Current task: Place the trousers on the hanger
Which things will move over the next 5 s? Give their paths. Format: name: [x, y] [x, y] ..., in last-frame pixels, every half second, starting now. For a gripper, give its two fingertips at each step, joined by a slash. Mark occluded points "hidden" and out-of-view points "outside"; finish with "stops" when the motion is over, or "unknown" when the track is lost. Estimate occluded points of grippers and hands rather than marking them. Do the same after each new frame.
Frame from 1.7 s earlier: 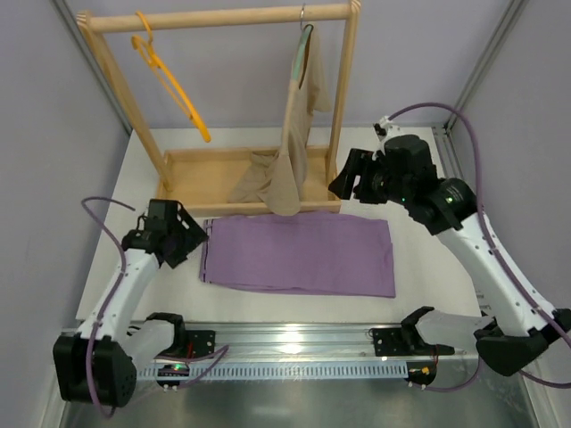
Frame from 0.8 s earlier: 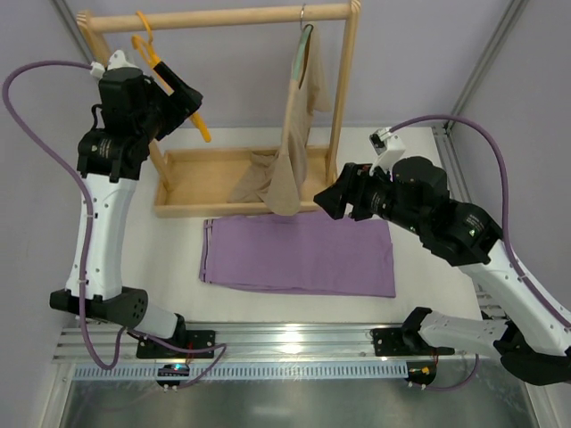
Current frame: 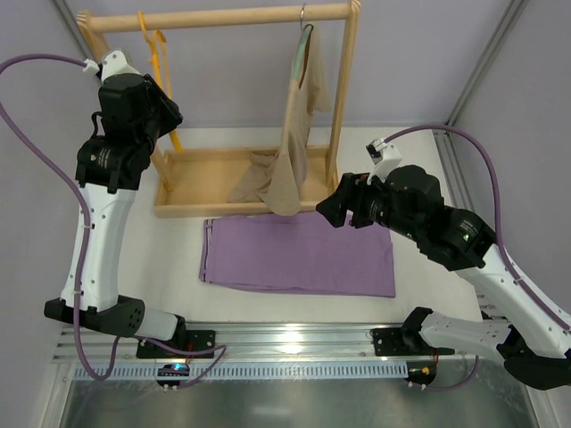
purple trousers: [298, 254] [298, 254] [298, 254] [298, 254] [298, 254] [298, 254] [296, 254] [284, 258] [262, 264] [252, 265] [244, 264]
orange hanger: [163, 84] [173, 77] [176, 81] [190, 115] [210, 187] [242, 234] [250, 247] [254, 255] [257, 259] [257, 262] [247, 261]
robot's left gripper: [168, 109]/[176, 104] [183, 96]/[185, 96] [181, 107]/[183, 107] [190, 142]/[192, 142] [209, 211]/[210, 211] [240, 255]/[241, 255] [260, 280]/[261, 280] [262, 283]/[263, 283] [263, 290]/[263, 290] stops
robot's right gripper: [318, 206]/[340, 202] [317, 205]/[339, 201] [317, 207]/[340, 204] [327, 223]/[352, 220] [360, 242]/[385, 250] [380, 248]/[403, 264] [379, 262]/[382, 263] [347, 259]/[347, 259] [303, 261]/[303, 261] [263, 261]/[263, 261] [246, 255]/[248, 255]

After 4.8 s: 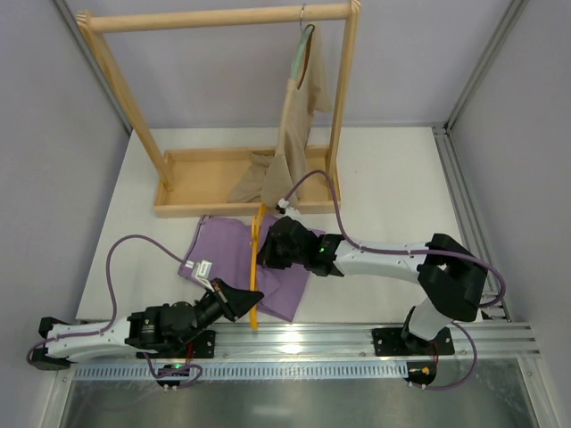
purple trousers: [249, 265] [237, 264] [237, 264] [237, 264] [238, 264] [240, 265] [241, 265] [243, 265] [243, 265] [247, 263] [258, 262]
orange hanger: [256, 262] [236, 259] [241, 259] [241, 259] [244, 260] [251, 262] [258, 263] [267, 264] [269, 264] [286, 266] [314, 271]
robot's left gripper: [262, 293]/[263, 293] [262, 293]/[263, 293] [263, 293]/[263, 293] [263, 293]/[263, 293] [263, 294]/[264, 294] [239, 288]/[249, 288] [217, 288]/[238, 285] [219, 273]/[244, 266] [230, 269]/[252, 264] [249, 263]/[249, 263] [245, 255]/[245, 255]
robot's right gripper: [255, 260]/[255, 260] [236, 255]/[248, 259] [254, 257]/[268, 260] [239, 262]/[257, 261] [242, 257]/[244, 256] [255, 261]/[256, 261] [259, 262]/[261, 262] [267, 264]/[268, 264] [270, 265]/[271, 265] [288, 267]/[289, 267] [311, 273]/[312, 273]

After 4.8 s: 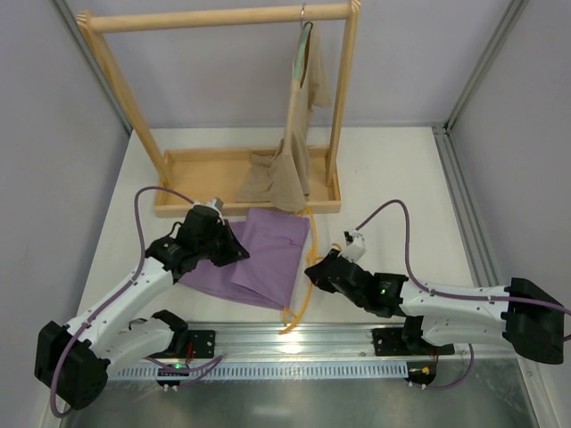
purple trousers: [252, 260] [270, 267] [282, 271] [269, 268] [269, 271] [279, 275] [282, 276] [278, 274] [273, 272] [269, 271] [263, 270]
orange hanger: [307, 269] [328, 274] [343, 277] [333, 274] [333, 273] [340, 277] [342, 280] [339, 280] [336, 279] [332, 279] [326, 278]
robot's left gripper: [248, 254]/[248, 254] [249, 262]/[249, 262] [280, 265]/[280, 265] [263, 248]/[263, 248] [232, 255]/[232, 255] [239, 274]/[251, 267] [255, 260]/[270, 251] [261, 253]/[276, 244] [273, 236]/[273, 236] [262, 238]/[262, 238] [264, 237]/[264, 237]
robot's right gripper: [308, 271]/[309, 272] [325, 276]/[326, 276] [346, 279]/[347, 280] [336, 278]/[337, 278] [341, 274]/[342, 275] [341, 280]/[342, 281] [341, 282]/[343, 282] [338, 280]/[339, 280] [336, 280]/[337, 280] [332, 280]/[333, 280] [325, 278]/[326, 278]

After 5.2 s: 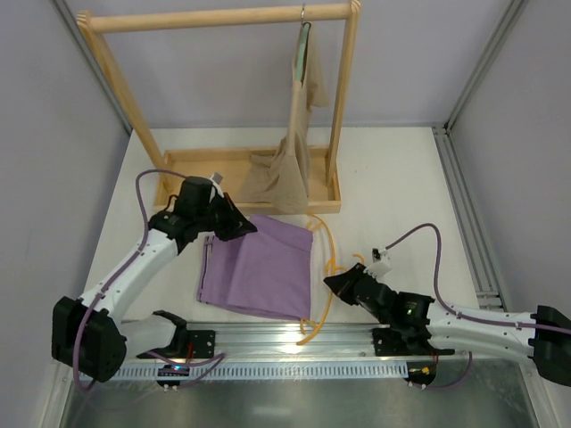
purple trousers: [259, 268] [269, 271] [280, 277] [281, 278] [283, 279] [284, 279] [285, 279] [282, 277] [273, 268] [280, 274] [290, 278]
orange hanger: [325, 277] [333, 279] [341, 284] [341, 284] [341, 284] [341, 284] [341, 284] [338, 283] [333, 281] [344, 279] [350, 282]
robot's left gripper: [255, 228]/[255, 228] [233, 248]/[233, 248] [236, 235]/[244, 230] [232, 271]/[245, 264] [247, 284]/[259, 275] [247, 284]/[259, 277] [245, 294]/[257, 288] [259, 284]/[259, 284] [251, 258]/[251, 258] [233, 274]/[233, 274] [231, 282]/[239, 277]
robot's right gripper: [327, 280]/[328, 280] [341, 278]/[342, 279] [342, 281]/[343, 281] [341, 281]/[342, 281] [339, 279]/[341, 279] [341, 280]/[342, 280] [341, 280]/[342, 281] [338, 282]/[339, 282] [336, 283]/[337, 284] [347, 280]/[348, 281] [350, 280]/[352, 281]

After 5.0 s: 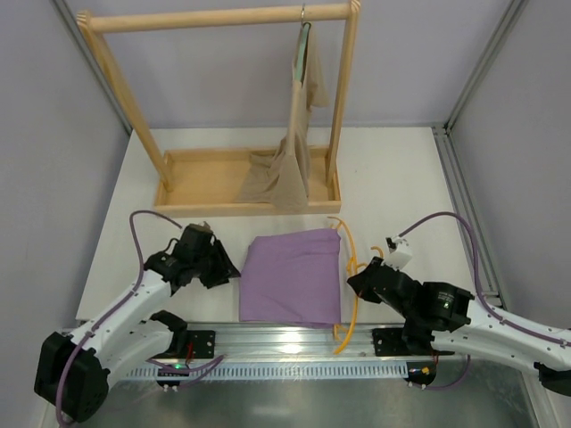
purple trousers: [291, 278] [294, 279] [310, 272] [326, 265] [315, 274] [297, 284] [290, 288] [287, 290] [281, 293] [275, 296] [274, 295]
orange hanger: [351, 282] [352, 284] [358, 270] [365, 256] [344, 260] [326, 266] [317, 271] [314, 273] [306, 269] [299, 267] [296, 269]
robot's left gripper: [229, 279]/[239, 273] [254, 265]/[263, 260] [266, 261]/[274, 256] [257, 244]/[269, 238] [262, 229]/[272, 223] [304, 259]/[318, 251] [311, 265]/[322, 258] [310, 251]/[316, 245] [308, 247]/[310, 244] [296, 244]/[298, 241] [289, 243]/[293, 239]
robot's right gripper: [351, 281]/[352, 281] [352, 282]/[353, 282] [367, 270]/[368, 270] [371, 244]/[373, 244] [345, 253]/[347, 252] [315, 262]/[316, 261] [317, 265]/[318, 265] [312, 270]/[313, 270] [304, 285]/[313, 281] [318, 292]/[323, 290] [313, 292]/[313, 292]

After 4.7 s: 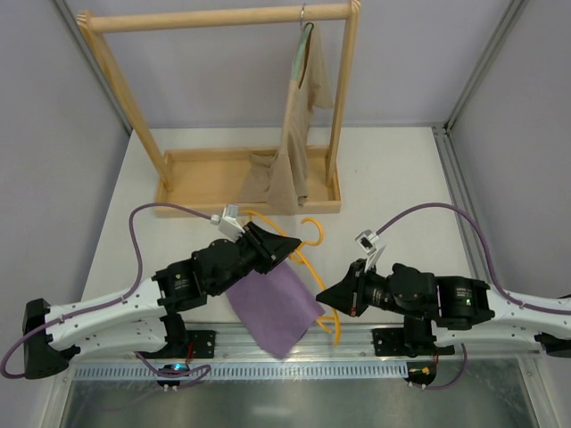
purple trousers: [273, 297] [276, 292] [276, 289] [273, 286] [265, 280] [249, 262] [231, 233] [235, 210] [235, 191] [225, 153] [205, 129]
orange hanger: [297, 268] [294, 269] [293, 267] [291, 263] [281, 258] [262, 243] [235, 219] [221, 191] [218, 158] [212, 118] [193, 88]
robot's left gripper: [296, 244]/[299, 240] [266, 241]/[273, 231] [267, 263]/[278, 252] [278, 261]/[287, 247] [273, 243]/[273, 243] [252, 233]/[252, 233] [231, 216]/[231, 216] [233, 185]/[233, 185] [217, 144]/[217, 143] [210, 94]/[210, 94] [185, 56]/[185, 56]
robot's right gripper: [317, 295]/[318, 294] [309, 284]/[310, 283] [292, 277]/[292, 277] [286, 270]/[287, 270] [279, 270]/[280, 270] [268, 264]/[279, 261] [314, 253]/[329, 249] [323, 258]/[340, 255] [349, 257]/[364, 257] [367, 252]/[382, 253] [376, 246]/[390, 248]

